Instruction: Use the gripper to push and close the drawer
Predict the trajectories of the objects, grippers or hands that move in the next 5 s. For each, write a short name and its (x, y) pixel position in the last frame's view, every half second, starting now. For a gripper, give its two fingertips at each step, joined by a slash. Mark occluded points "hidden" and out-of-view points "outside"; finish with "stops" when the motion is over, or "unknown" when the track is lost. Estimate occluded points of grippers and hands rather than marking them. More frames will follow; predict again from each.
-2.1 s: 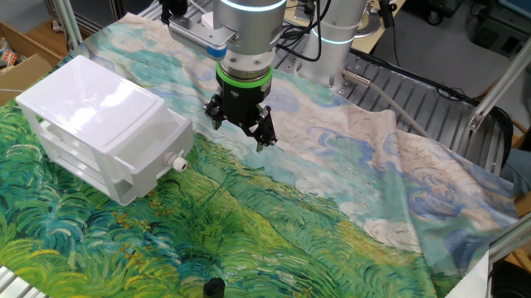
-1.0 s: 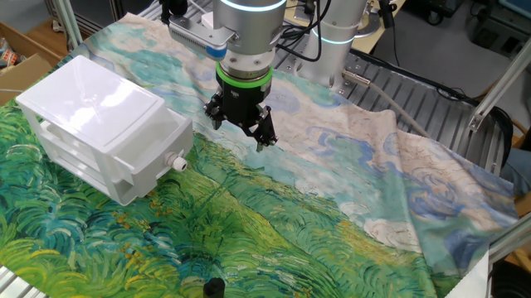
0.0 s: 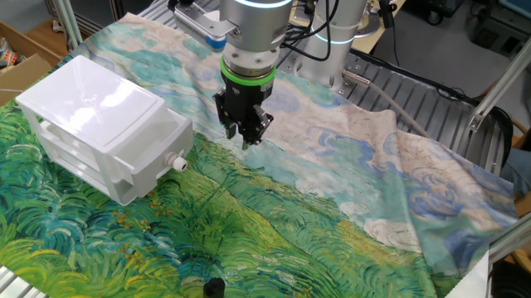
gripper: (249, 148)/(231, 135) (241, 143)/(240, 142) (246, 142)/(246, 142) (245, 149)/(245, 149) (237, 162)/(237, 162) (225, 174)/(225, 174) (219, 183)/(219, 183) (213, 184)/(213, 184) (204, 178)/(204, 178) (192, 167)/(192, 167) (188, 162)/(188, 162)

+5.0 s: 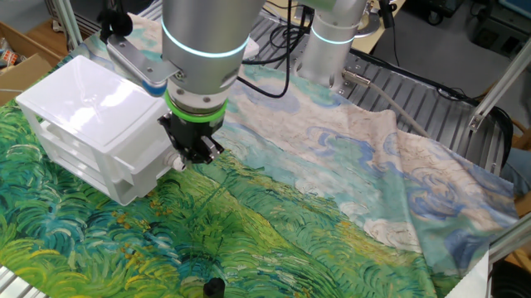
white plastic drawer with white knob: (119, 137) (119, 137) (119, 137) (111, 132) (108, 130) (105, 127) (101, 125) (98, 123) stops
gripper: (188, 162)/(188, 162) (182, 157)/(182, 157) (176, 155)/(176, 155) (163, 147)/(163, 147) (158, 144)/(158, 144) (155, 144)/(155, 144) (154, 141)/(154, 141) (152, 137)/(152, 137) stops

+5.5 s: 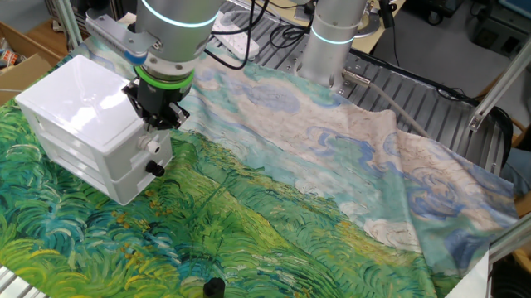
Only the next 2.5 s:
gripper: (150, 130)/(150, 130) (152, 132)/(152, 132) (160, 140)/(160, 140) (190, 155)/(190, 155) (211, 160)/(211, 160) (233, 155)/(233, 155)

